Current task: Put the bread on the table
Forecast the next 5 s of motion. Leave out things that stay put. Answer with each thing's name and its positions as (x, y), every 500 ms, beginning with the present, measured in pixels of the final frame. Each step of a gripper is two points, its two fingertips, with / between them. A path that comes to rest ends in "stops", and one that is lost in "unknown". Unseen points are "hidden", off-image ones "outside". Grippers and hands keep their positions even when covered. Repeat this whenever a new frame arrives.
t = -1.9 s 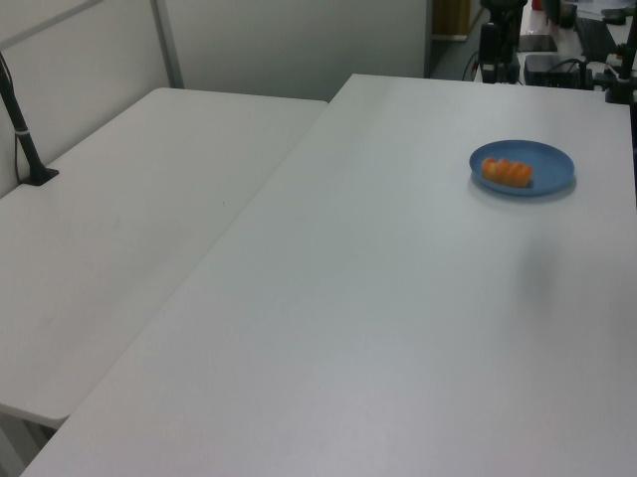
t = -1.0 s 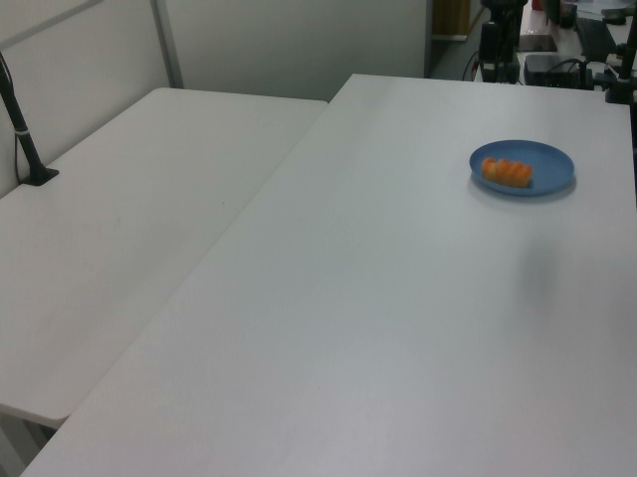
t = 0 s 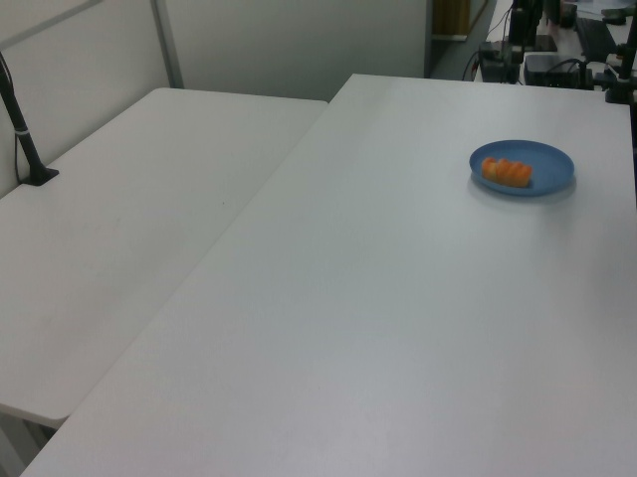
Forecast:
orange bread roll: (507, 173) (507, 173) (507, 173) (507, 173) (507, 173) (507, 173) (507, 171) (512, 157) (522, 108) (523, 76) (497, 71)
gripper: (529, 46)/(517, 62) (522, 95)/(510, 112) (524, 129)/(513, 148) (521, 151)/(510, 170) (519, 158)/(509, 177) (518, 164)/(510, 180) (515, 170)/(512, 177) (517, 165)/(515, 168) (531, 110)/(529, 113) (535, 70)/(533, 73) (508, 73)/(505, 76)

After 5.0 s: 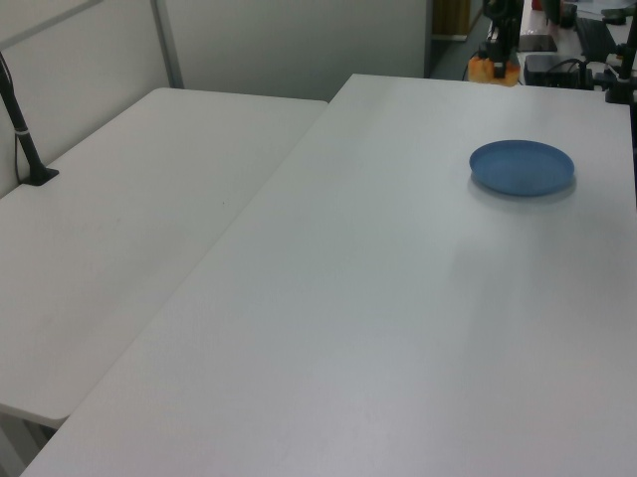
orange bread roll: (494, 72) (461, 85) (430, 110) (408, 137) (402, 146) (402, 151) stops
gripper: (504, 74)/(501, 77) (469, 88)/(467, 91) (438, 112)/(436, 116) (413, 142)/(410, 146) (410, 147)/(405, 154) (413, 147)/(405, 161) (408, 137)/(397, 157) (405, 120)/(393, 139) (417, 109)/(404, 128) (462, 87)/(450, 108) (507, 66)/(497, 85)

